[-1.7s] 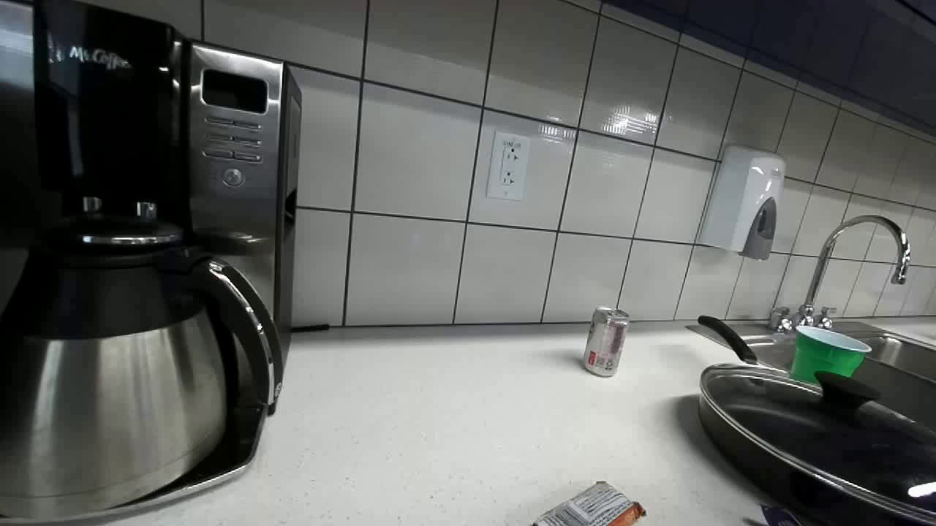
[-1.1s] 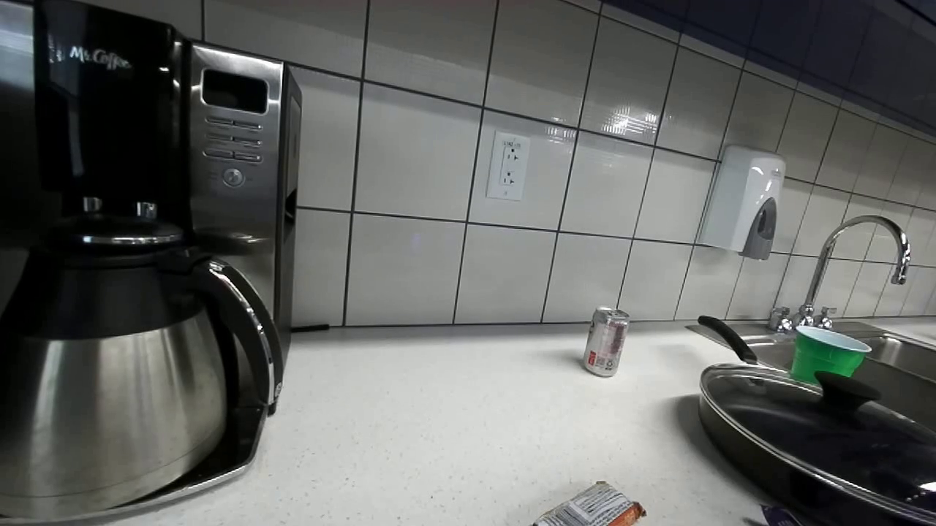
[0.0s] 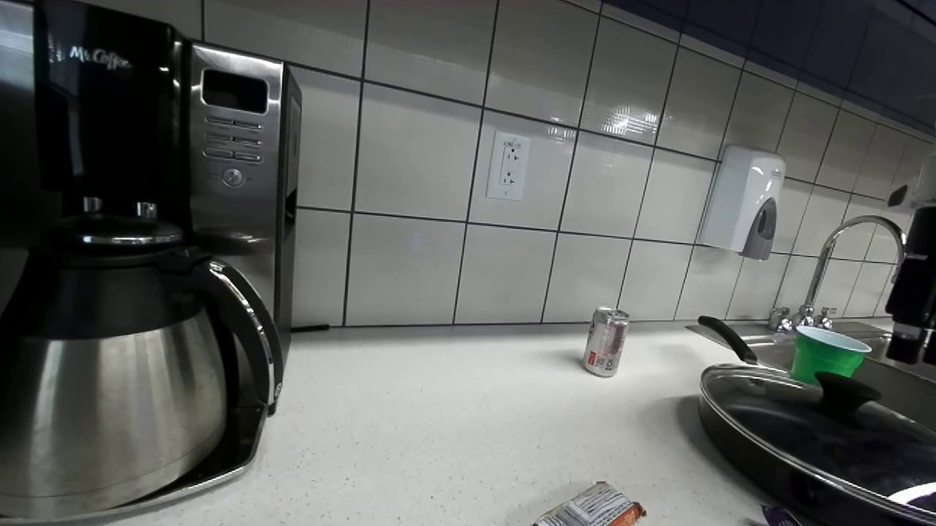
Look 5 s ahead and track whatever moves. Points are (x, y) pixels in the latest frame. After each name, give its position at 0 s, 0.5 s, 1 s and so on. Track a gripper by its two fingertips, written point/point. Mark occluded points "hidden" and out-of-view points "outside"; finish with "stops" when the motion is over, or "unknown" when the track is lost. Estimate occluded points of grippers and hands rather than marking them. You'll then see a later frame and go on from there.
gripper: (935, 365)/(907, 364) (867, 366)/(844, 372) (847, 364)/(823, 371) (849, 369)/(826, 376) (853, 370)/(829, 378) (857, 374)/(836, 386) (845, 372)/(825, 387) (842, 378)/(818, 393) (848, 374)/(819, 387) (862, 384)/(829, 395) (866, 386)/(832, 397)

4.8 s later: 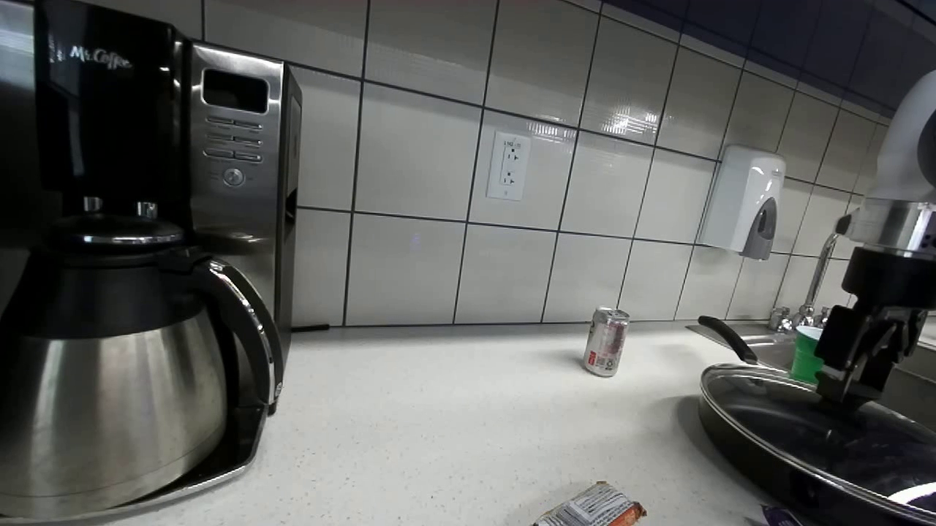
glass lid with black knob: (839, 437) (839, 437) (839, 437) (839, 437) (835, 431) (819, 419) (791, 409) (745, 401) (685, 397) (623, 392) (578, 381)
gripper: (866, 386)/(832, 398) (865, 385)/(830, 396) (860, 392)/(833, 401) (858, 393)/(835, 402) (851, 380)/(835, 392) (830, 364)/(822, 379) (790, 350)/(787, 366) (740, 342)/(738, 358) (687, 339)/(683, 355) (628, 338)/(622, 354) (587, 330)/(579, 345)

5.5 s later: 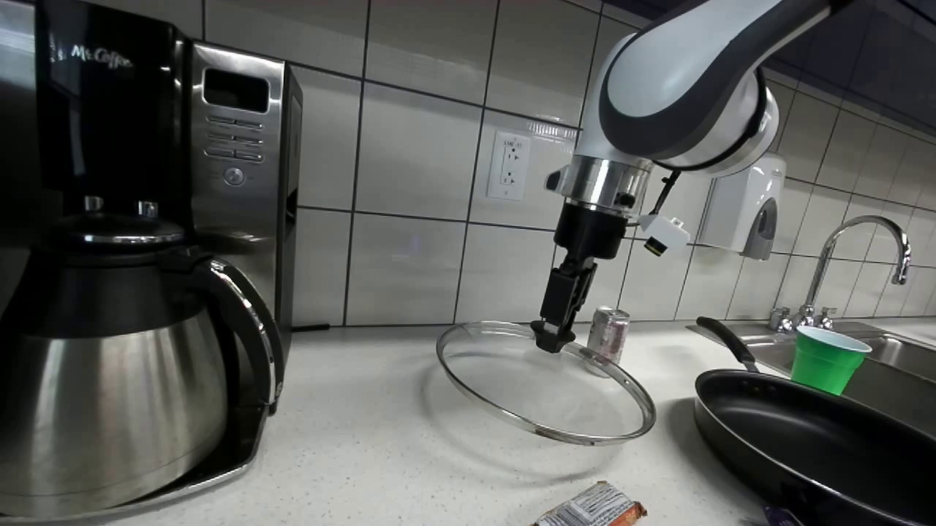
glass lid with black knob: (546, 381) (531, 385) (516, 389) (502, 393) stops
gripper: (558, 334)/(548, 348) (535, 341)/(521, 354) (522, 351)/(506, 364) (520, 349)/(502, 362) (518, 349)/(500, 363) (515, 330)/(491, 347) (506, 315)/(479, 333) (507, 301)/(482, 321) (518, 321)/(497, 345) (533, 333)/(520, 363) (563, 367)/(585, 410)

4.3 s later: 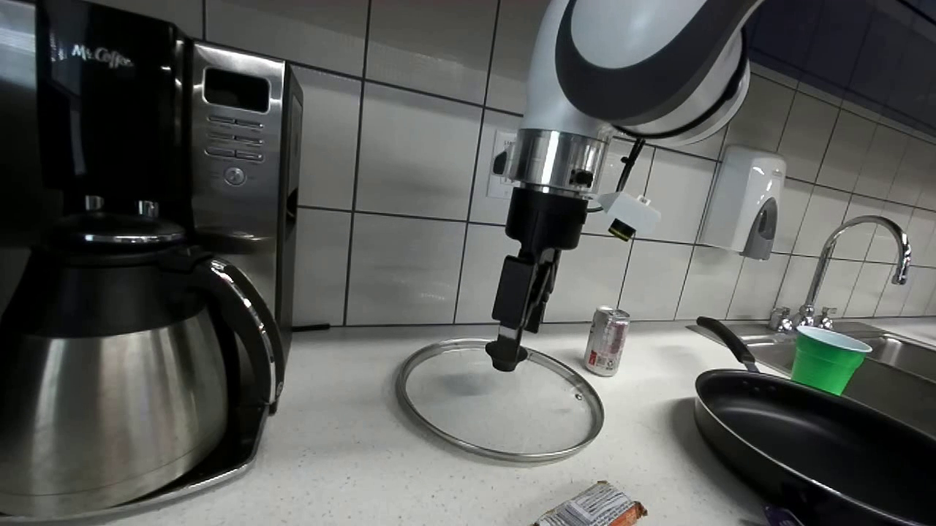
orange and silver snack bar: (586, 514) (586, 514) (586, 514) (586, 514) (586, 514) (586, 514) (586, 514) (586, 514) (586, 514) (598, 523) (605, 523)
gripper: (526, 329)/(509, 356) (547, 355)/(557, 394) (581, 371)/(608, 414) (576, 376)/(605, 421) (560, 391)/(595, 446) (568, 430)/(628, 500) (566, 461)/outside (566, 492)/outside (567, 500)/outside (578, 515)/outside (585, 522)/outside

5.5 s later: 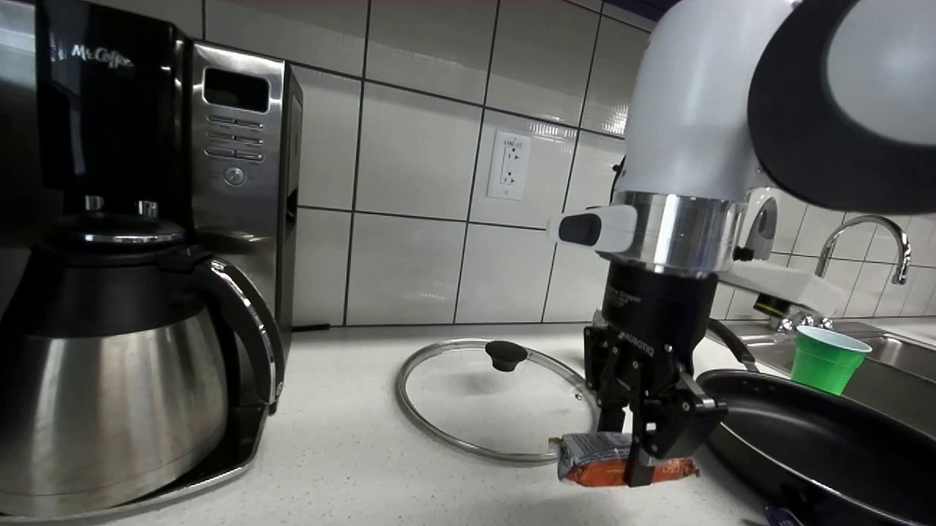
orange and silver snack bar: (624, 459) (707, 427) (789, 403) (855, 418) (882, 425) (856, 435) (812, 465) stops
gripper: (604, 445)/(632, 477) (682, 385)/(703, 409) (772, 392)/(784, 413) (847, 410)/(854, 431) (879, 417)/(882, 435) (844, 427)/(844, 444) (816, 424)/(817, 448) (798, 384)/(802, 424) (780, 383)/(797, 424) stops

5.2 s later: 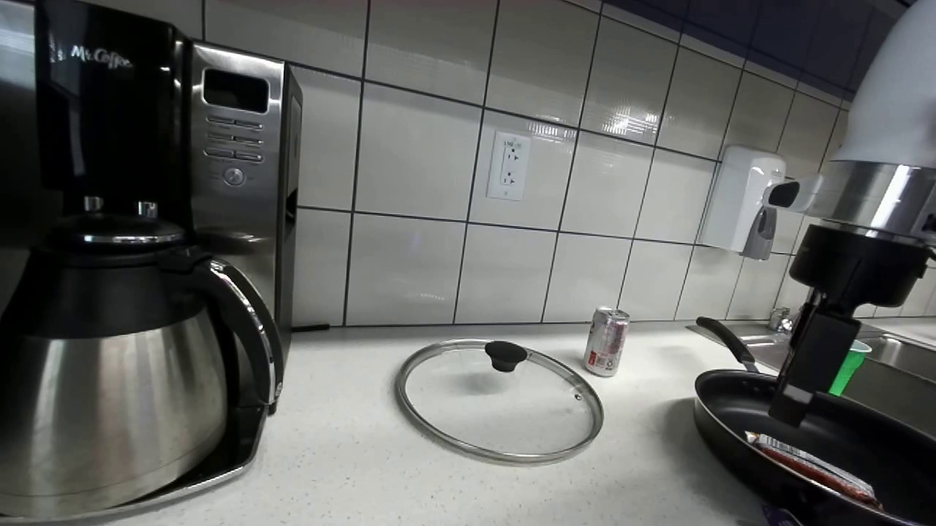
gripper: (783, 384)/(784, 419) (815, 406)/(769, 427) (884, 436)/(798, 448) (906, 478)/(797, 477) outside/(791, 514) outside outside outside outside outside outside

